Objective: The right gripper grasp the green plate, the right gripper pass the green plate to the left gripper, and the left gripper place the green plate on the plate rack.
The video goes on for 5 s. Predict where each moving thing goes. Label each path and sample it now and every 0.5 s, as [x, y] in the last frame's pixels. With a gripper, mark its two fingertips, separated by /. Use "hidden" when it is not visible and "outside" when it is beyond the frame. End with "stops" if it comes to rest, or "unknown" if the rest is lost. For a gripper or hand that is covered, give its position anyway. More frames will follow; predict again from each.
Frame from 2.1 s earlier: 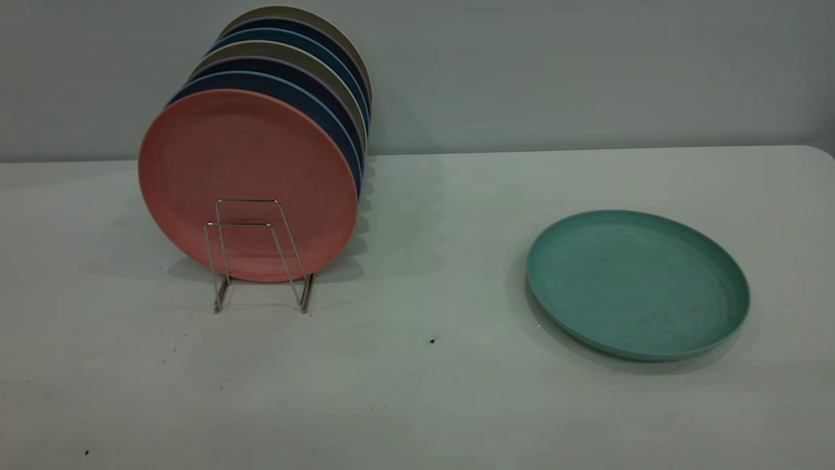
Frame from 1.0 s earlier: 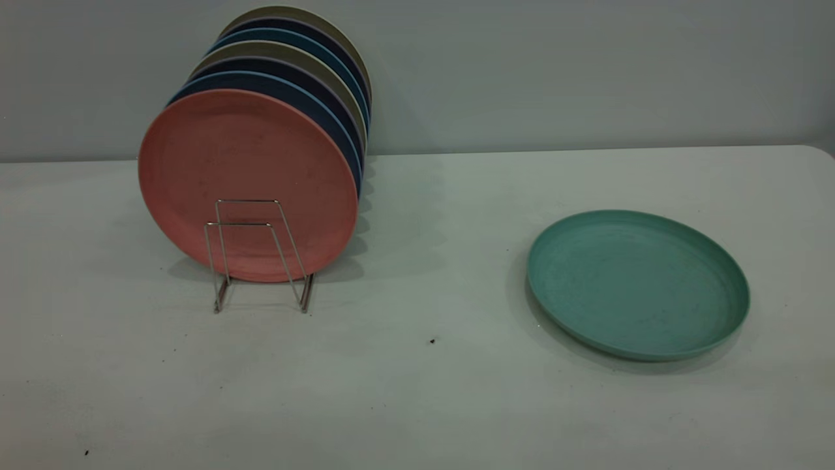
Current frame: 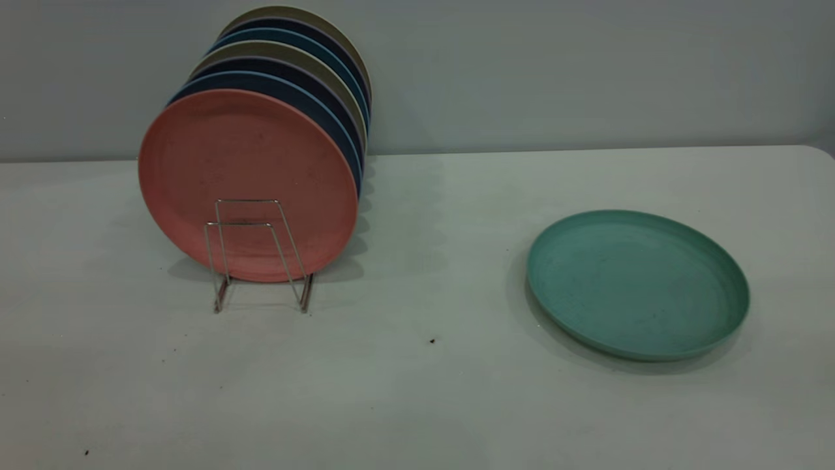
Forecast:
green plate: [638, 283] [638, 283] [638, 283] [638, 283] [635, 282] [618, 274] [534, 243] [497, 233] [384, 189] [216, 116] [136, 84]
robot's left gripper: outside outside [165, 139]/[214, 136] [366, 212]/[412, 212] [387, 229]/[434, 230] [399, 202]/[447, 199] [402, 195]/[451, 191] [424, 207]/[439, 206] [396, 186]/[407, 186] [197, 67]/[207, 71] [130, 10]/[131, 21]
robot's right gripper: outside outside [706, 247]/[757, 263] [742, 274]/[782, 303] [710, 303]/[740, 335] [704, 304]/[706, 306] [615, 273]/[616, 274] [569, 255]/[571, 256] [571, 190]/[591, 218] [707, 54]/[724, 85] outside

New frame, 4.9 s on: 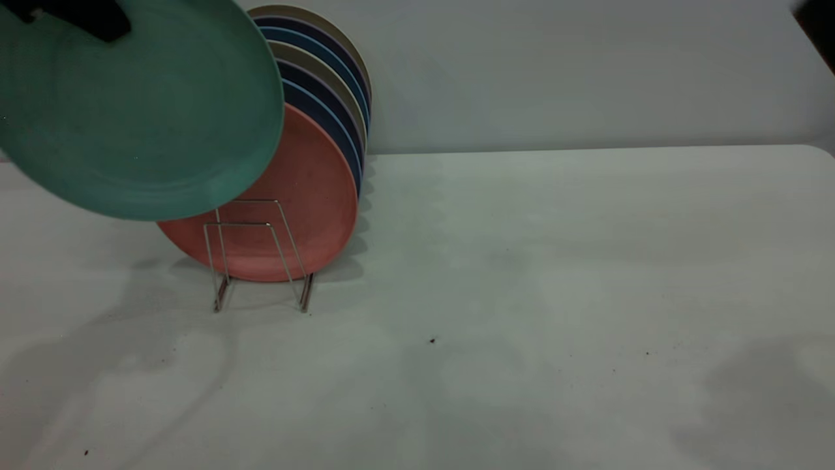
green plate: [132, 86] [148, 76] [180, 106] [200, 138] [210, 158] [233, 198] [239, 208] stops
robot's left gripper: [118, 13]/[121, 24] [153, 1]/[149, 14] [182, 37]/[179, 50] [205, 78]/[202, 90] [209, 88]/[207, 101] [210, 78]/[206, 115] outside/[114, 7] outside outside outside outside
robot's right gripper: [807, 18]/[826, 51] outside outside outside outside outside outside outside outside outside outside

